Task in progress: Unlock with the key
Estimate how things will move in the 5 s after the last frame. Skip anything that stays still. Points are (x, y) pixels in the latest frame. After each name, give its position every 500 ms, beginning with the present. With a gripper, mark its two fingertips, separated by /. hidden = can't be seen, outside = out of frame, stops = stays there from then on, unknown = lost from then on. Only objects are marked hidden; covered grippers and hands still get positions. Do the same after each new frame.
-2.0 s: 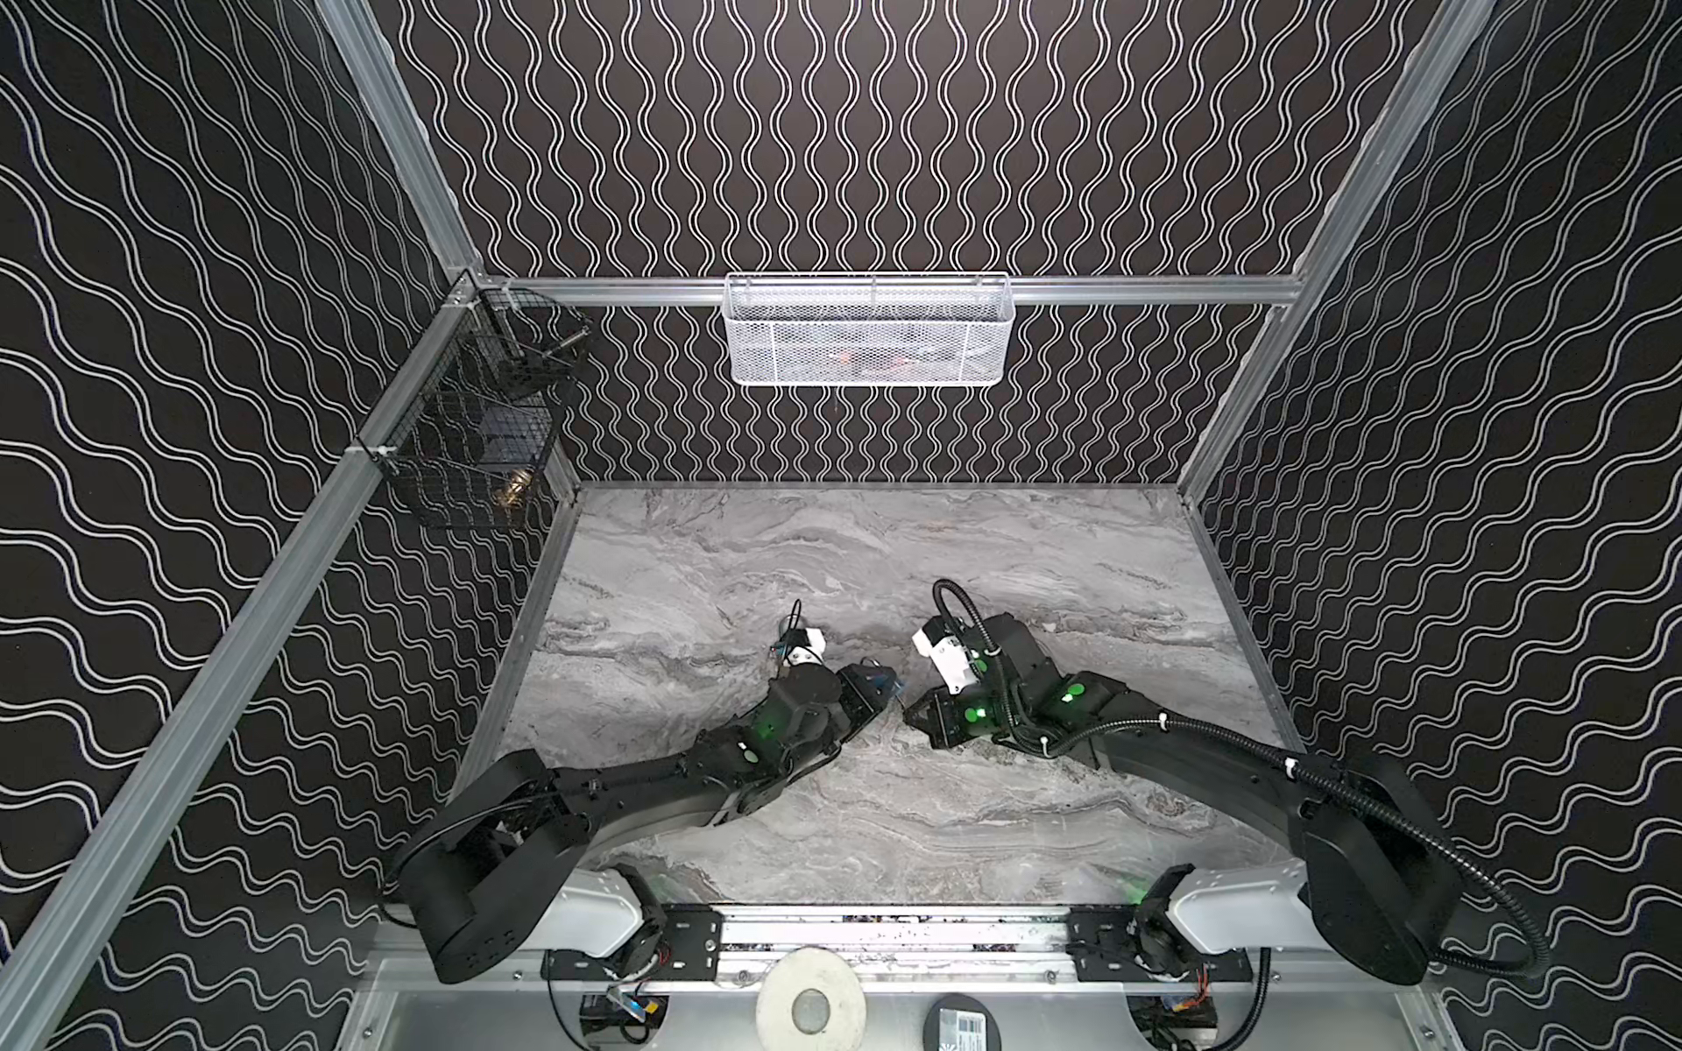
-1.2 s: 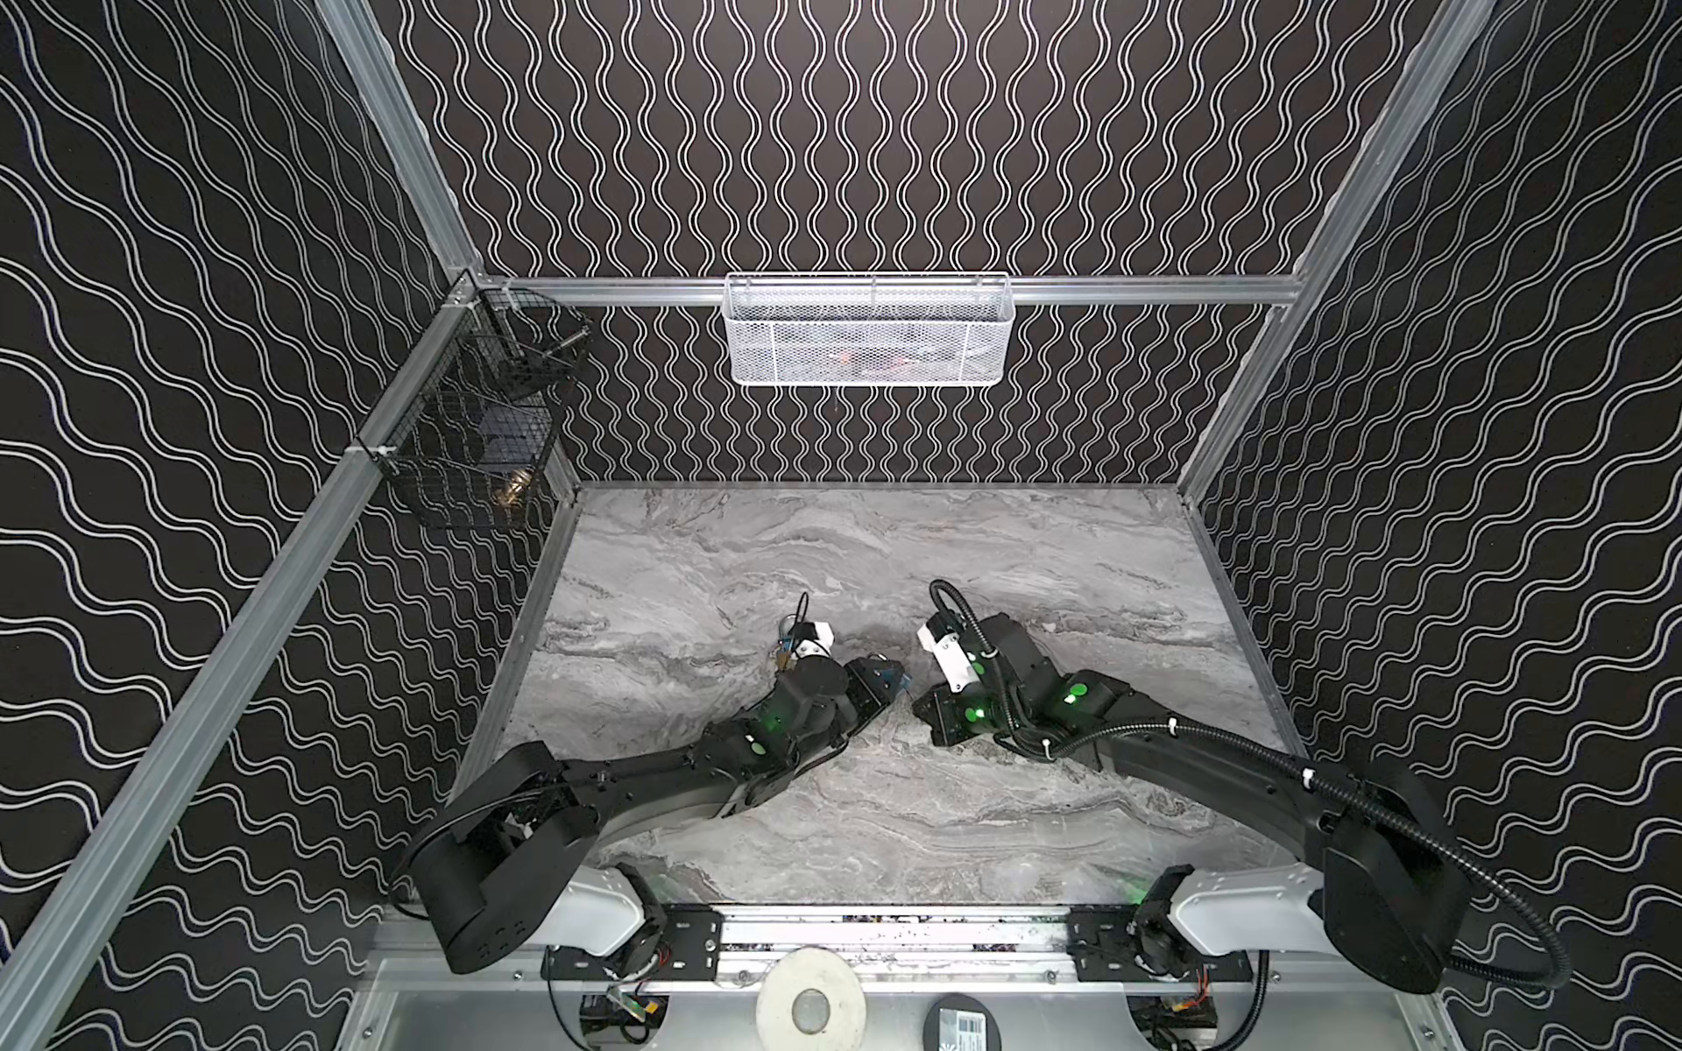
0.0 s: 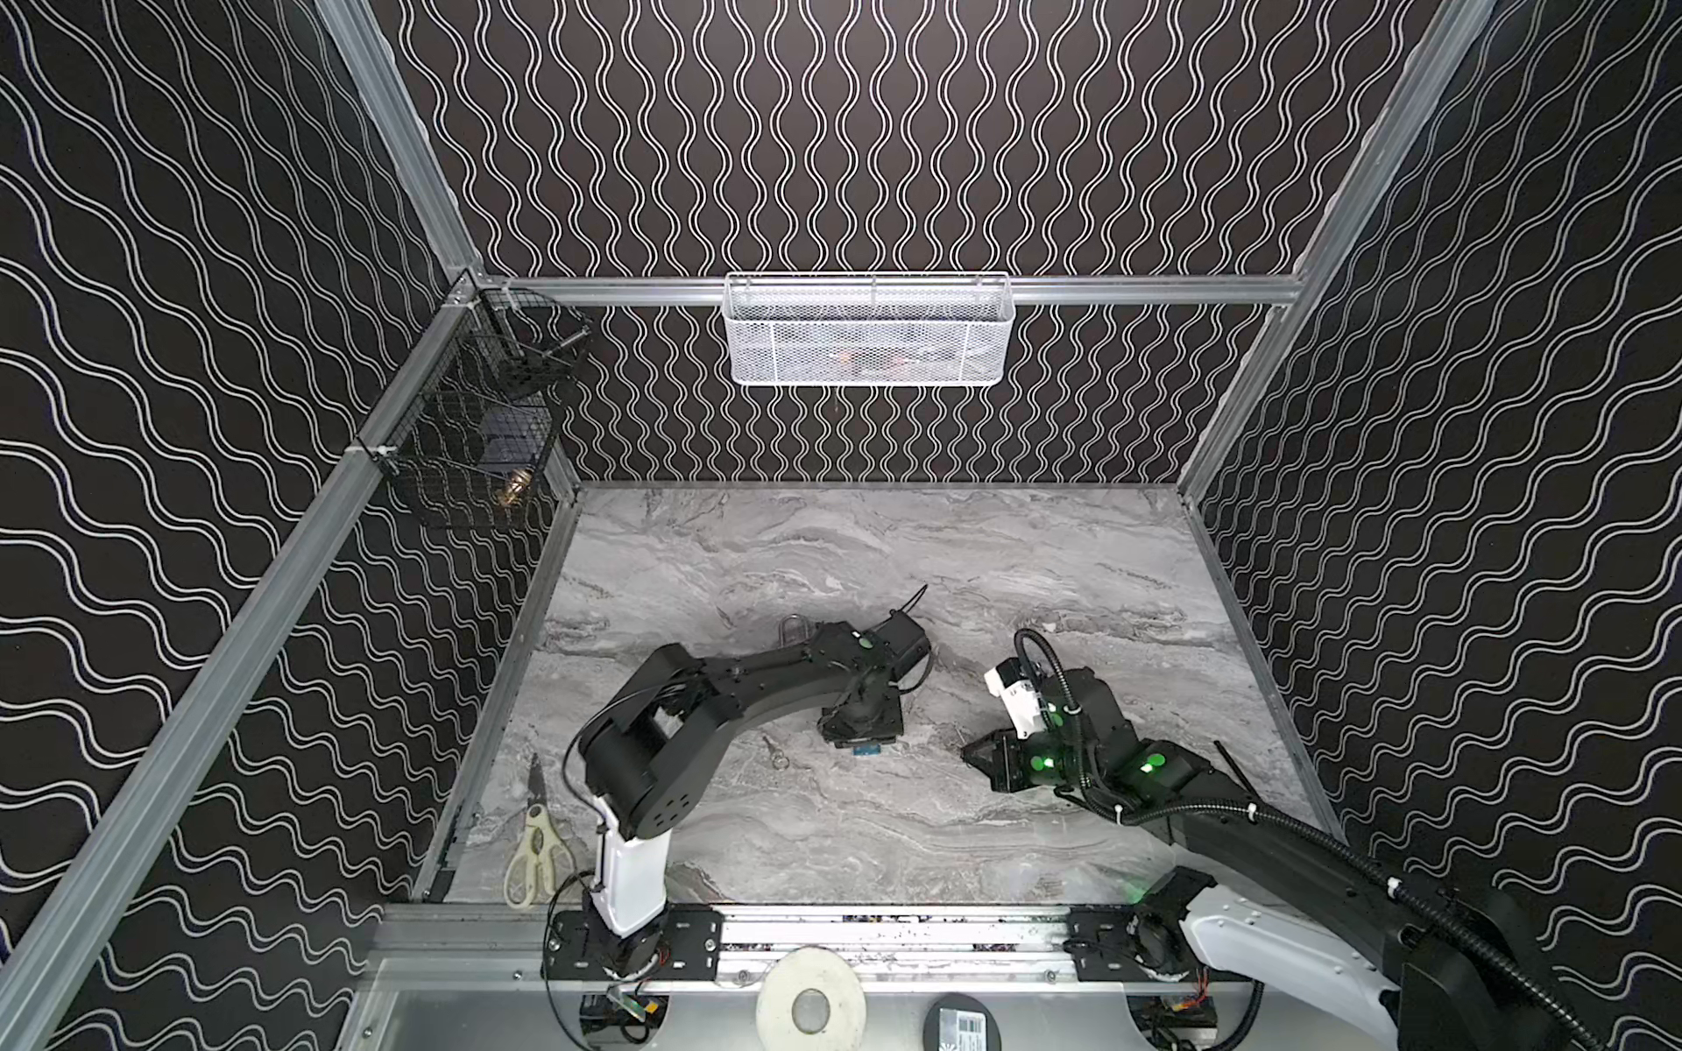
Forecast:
left gripper: (851, 744)/(880, 741) (844, 749)/(878, 746) (836, 757)/(867, 754) (834, 762)/(867, 760) (837, 755)/(867, 757) (857, 709)/(873, 725) (860, 703)/(876, 719) stops
right gripper: (959, 749)/(962, 757) (962, 749)/(964, 757) (959, 749)/(962, 757) (959, 743)/(962, 751) (950, 744)/(953, 751) (930, 751)/(933, 759) (911, 746)/(913, 754) (900, 737)/(902, 745) (890, 730)/(893, 737) stops

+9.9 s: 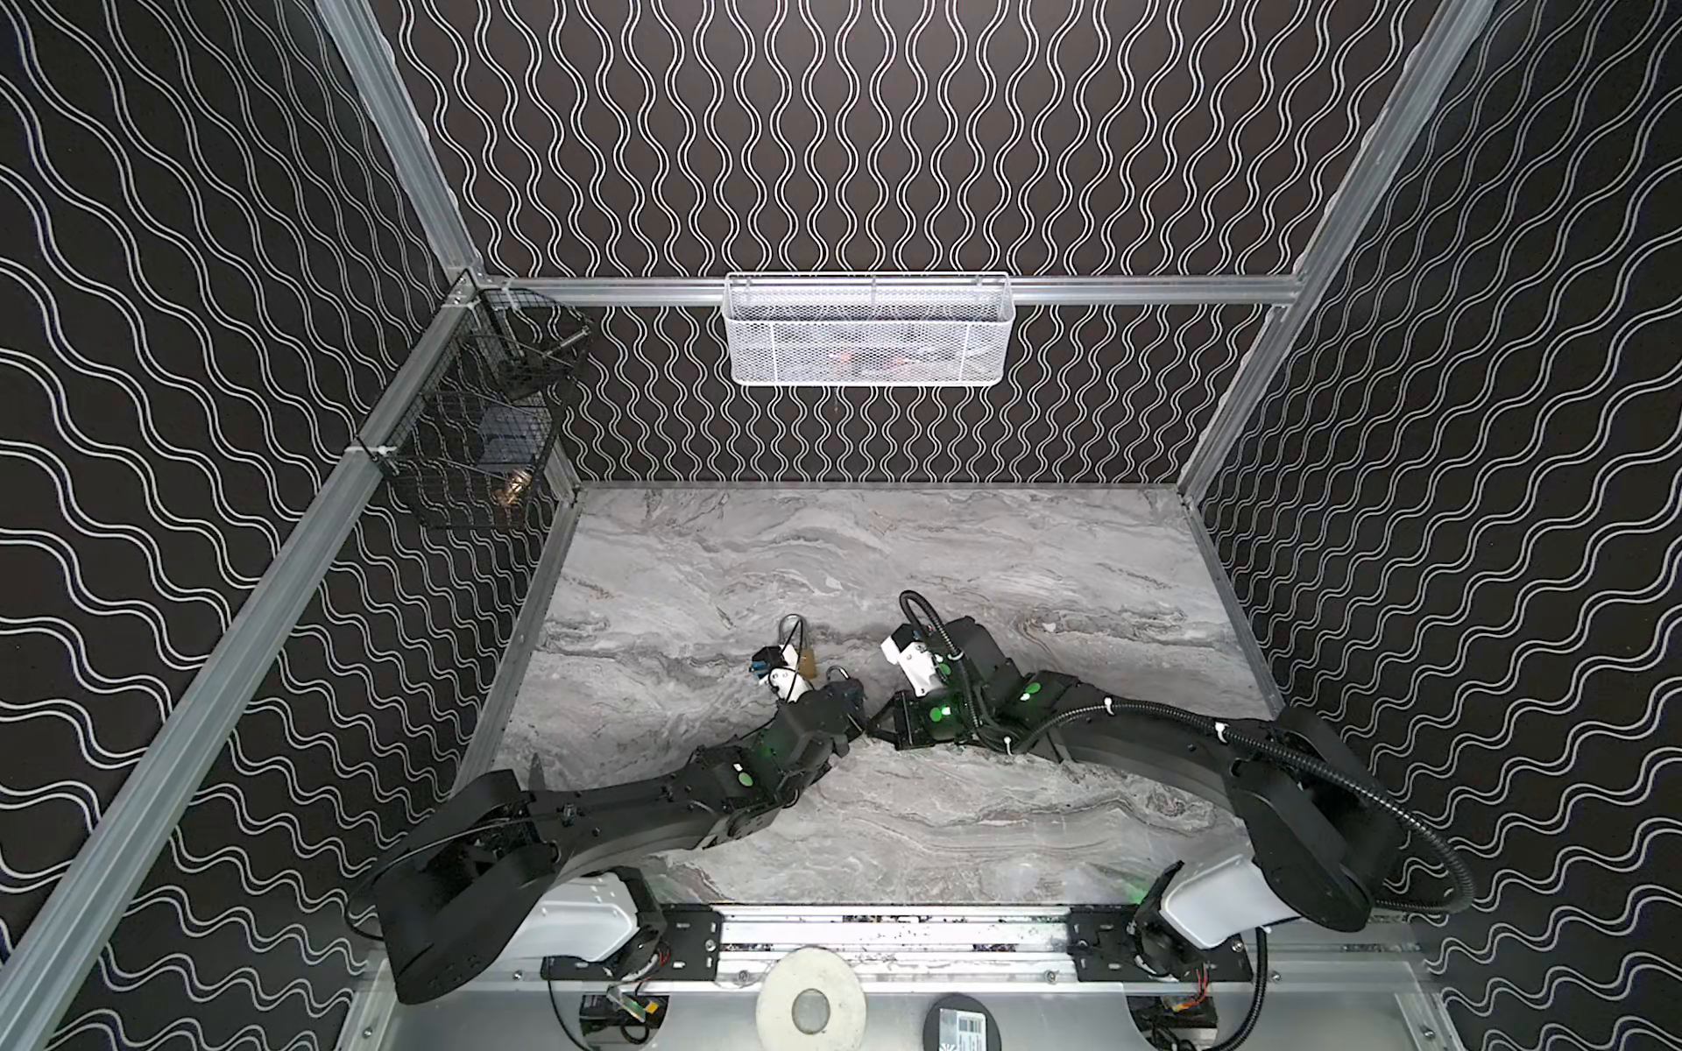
left gripper: (841, 686)/(859, 699) (837, 690)/(855, 703) (831, 709)/(849, 723) (806, 752)/(825, 773) stops
right gripper: (865, 723)/(867, 730) (863, 727)/(865, 734) (857, 749)/(859, 757) (854, 791)/(857, 799) (834, 791)/(837, 799) stops

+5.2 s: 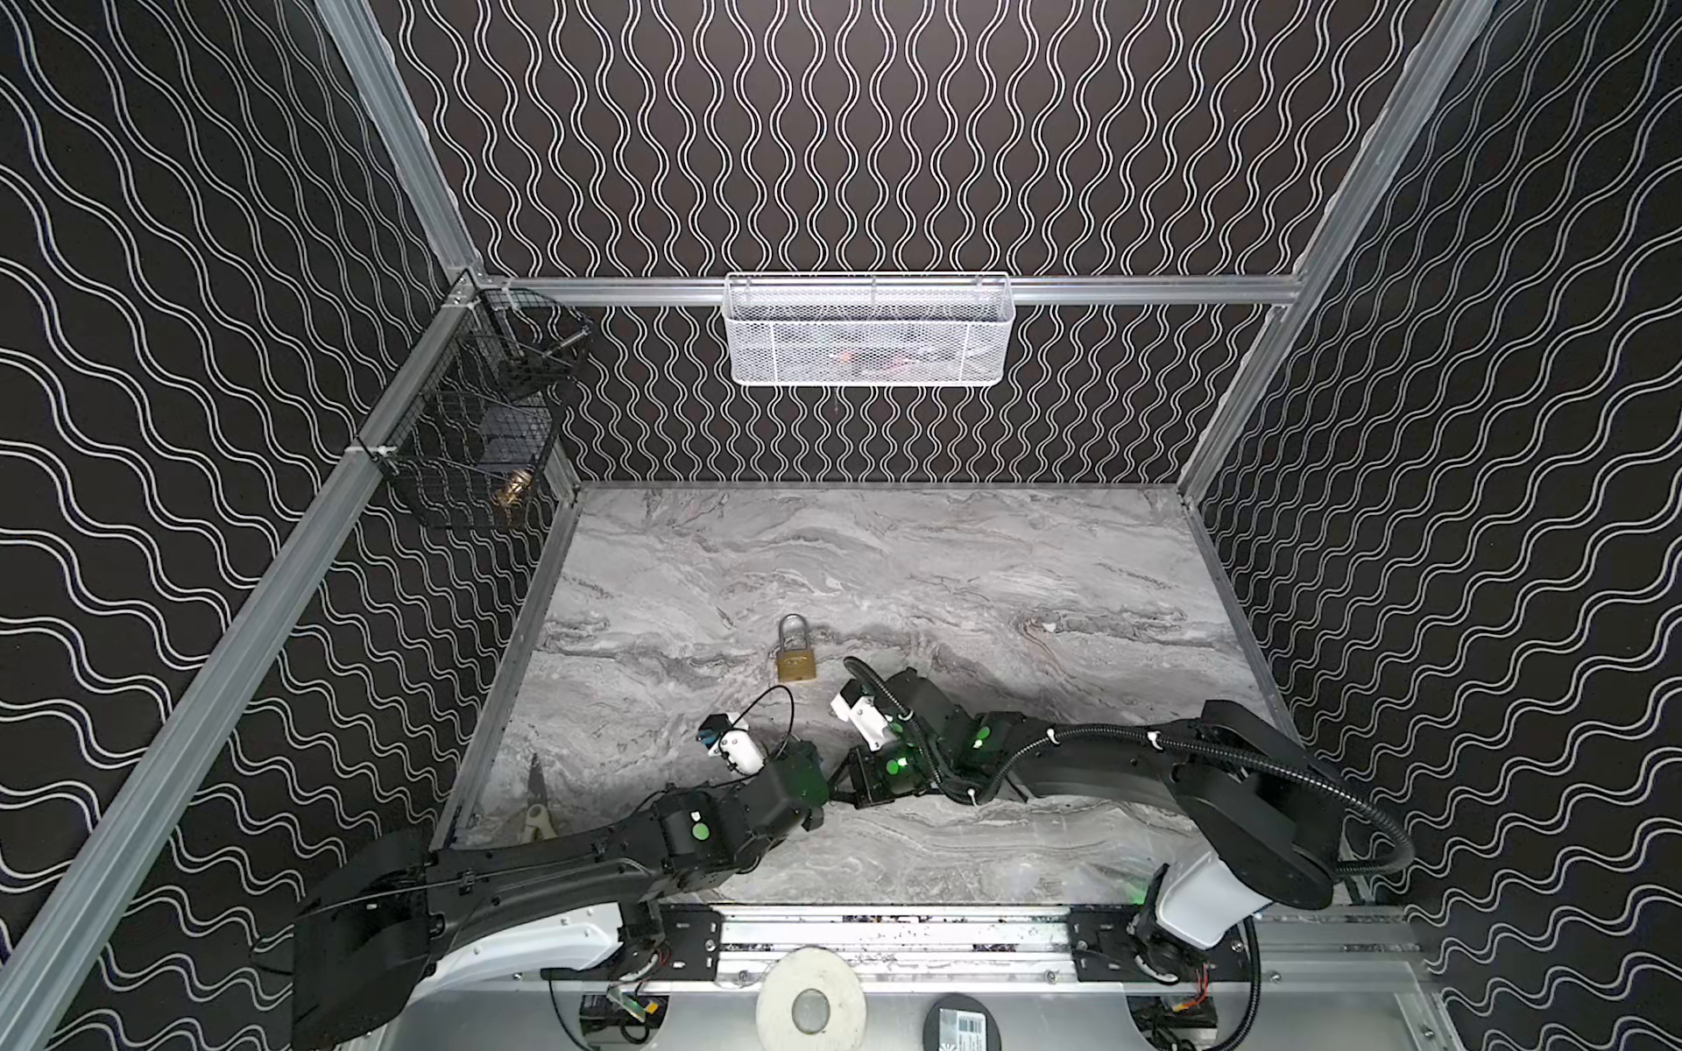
small blue padlock: hidden hidden hidden hidden hidden (835, 728) (848, 734) (843, 711) (843, 697) (850, 693) (854, 688)
small silver key: hidden hidden hidden hidden hidden hidden (854, 763) (854, 742) (854, 729) stops
left gripper: (804, 757)/(823, 778) (805, 751)/(824, 772) (808, 751)/(826, 772) (810, 751)/(828, 772) (812, 747)/(831, 765) (823, 739)/(842, 751) (838, 730)/(855, 747) (838, 715)/(860, 724) (840, 703)/(860, 710) (847, 695)/(859, 705) (851, 691)/(862, 699)
right gripper: (825, 786)/(828, 794) (828, 785)/(831, 792) (830, 782)/(832, 790) (831, 780)/(834, 788) (835, 774)/(838, 781) (844, 764)/(847, 772) (854, 766)/(857, 774) (854, 746)/(857, 754) (852, 735)/(855, 743) stops

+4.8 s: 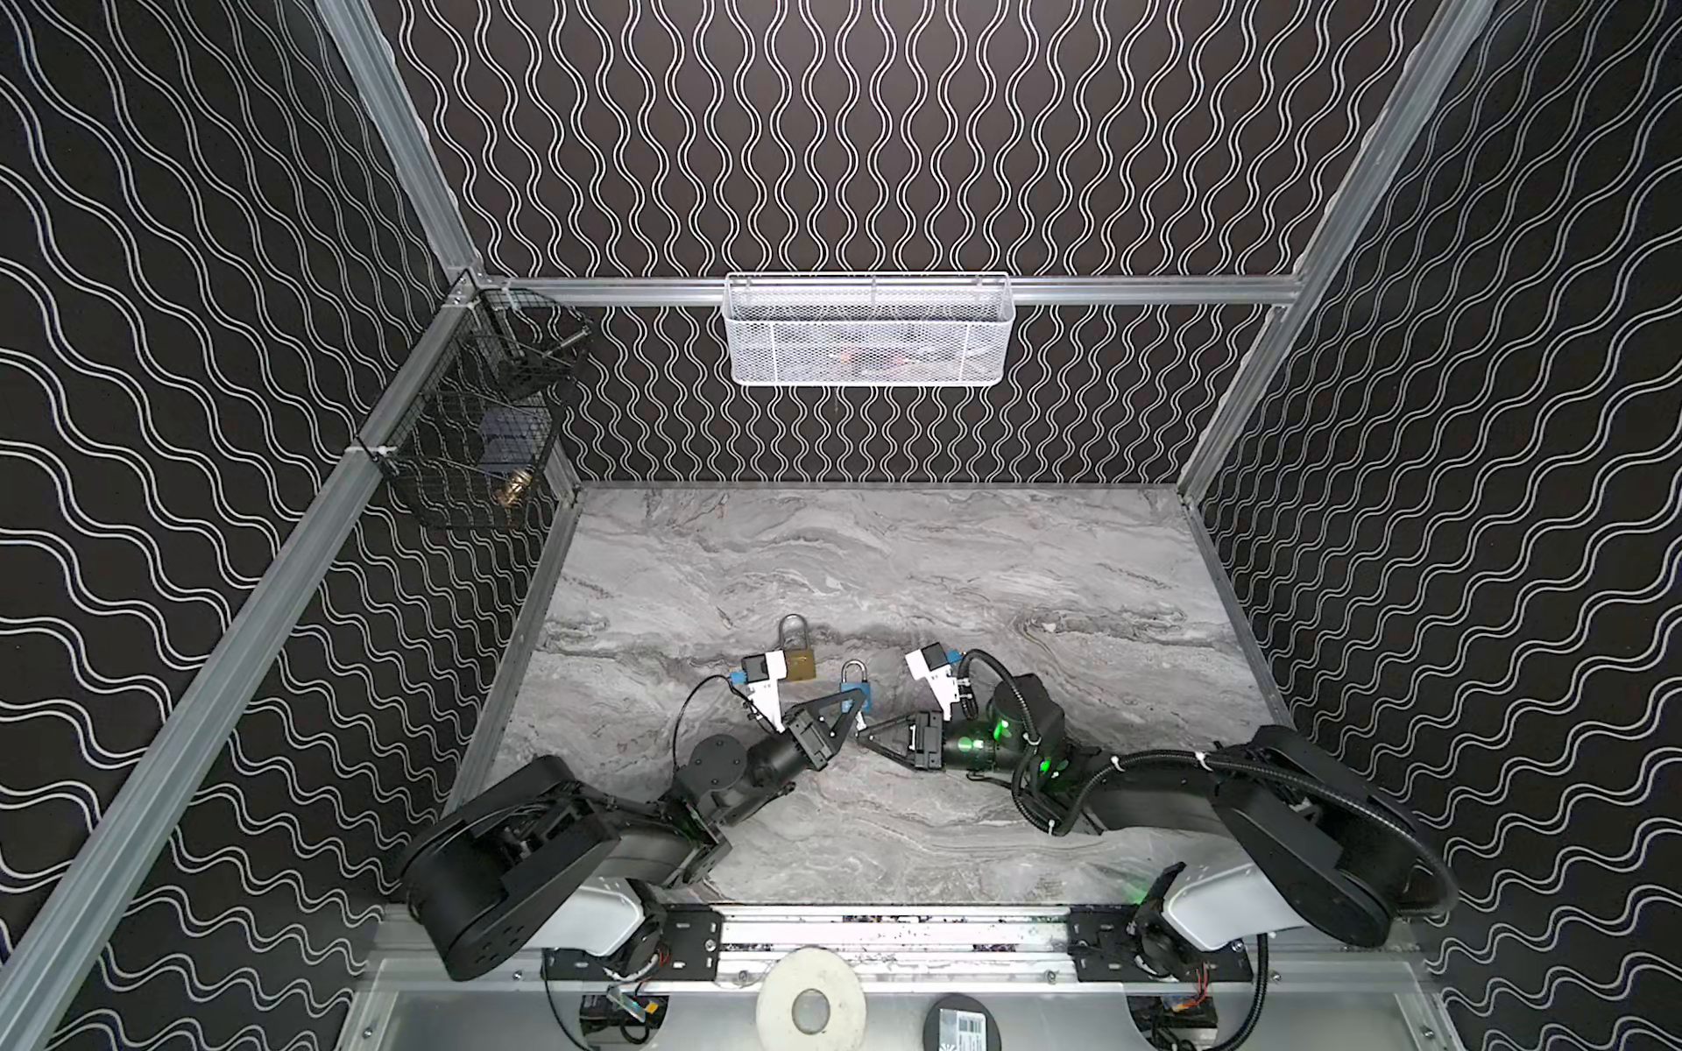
small blue padlock: (857, 691) (848, 681) (841, 673) (841, 676) (833, 675) (851, 678) (817, 675) (799, 681) (791, 701) stops
small silver key: (859, 723) (852, 713) (846, 705) (848, 710) (841, 712) (857, 717) (828, 707) (812, 707) hidden hidden hidden
left gripper: (854, 694)/(865, 702) (846, 685)/(856, 695) (839, 678)/(849, 689) (840, 682)/(851, 690) (833, 681)/(844, 691) (849, 686)/(859, 694) (817, 675)/(828, 686) (792, 682)/(807, 695) (786, 693)/(799, 707) stops
right gripper: (854, 730)/(857, 738) (847, 716)/(850, 726) (843, 704)/(845, 714) (856, 699)/(859, 709) (865, 696)/(867, 707) (857, 696)/(859, 707) (854, 707)/(854, 715) (828, 717)/(830, 724) (810, 722)/(810, 730) (799, 720)/(796, 730) (799, 717)/(796, 728)

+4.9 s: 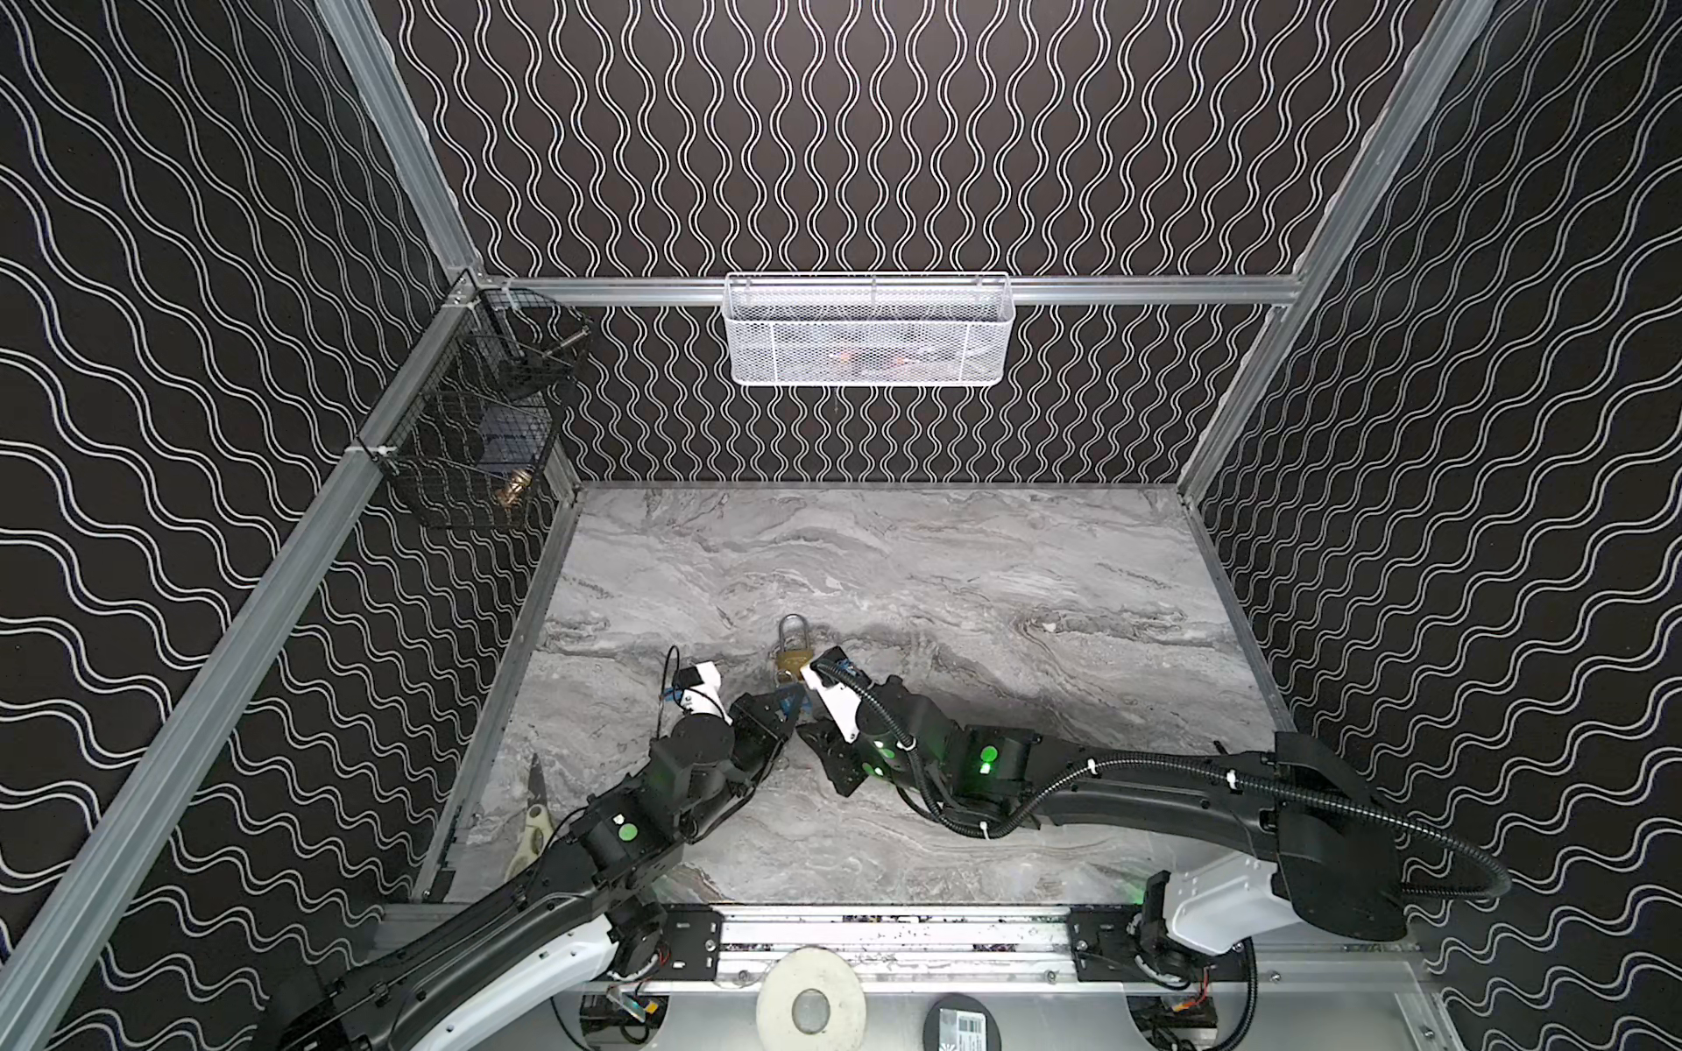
small blue padlock: (789, 702) (789, 702) (786, 696) (790, 696) (791, 696) (793, 696) (798, 688) (802, 681) (812, 673) (825, 686) (841, 696)
left gripper: (783, 694)/(796, 709) (783, 694)/(796, 709) (781, 691)/(794, 704) (784, 691)/(797, 704) (786, 691)/(799, 704) (788, 689)/(801, 704) (793, 682)/(806, 698) (802, 681)/(812, 694) (807, 675)/(817, 688) (818, 695)/(833, 706) (833, 704)/(849, 717)
right gripper: (799, 717)/(796, 728) (796, 717)/(794, 728) (804, 717)/(802, 728) (800, 715)/(798, 726) (797, 713)/(794, 723) (798, 712)/(796, 723) (803, 708)/(801, 718) (807, 707)/(807, 717) (815, 704)/(812, 715) (872, 645)/(871, 656) (846, 649)/(841, 660)

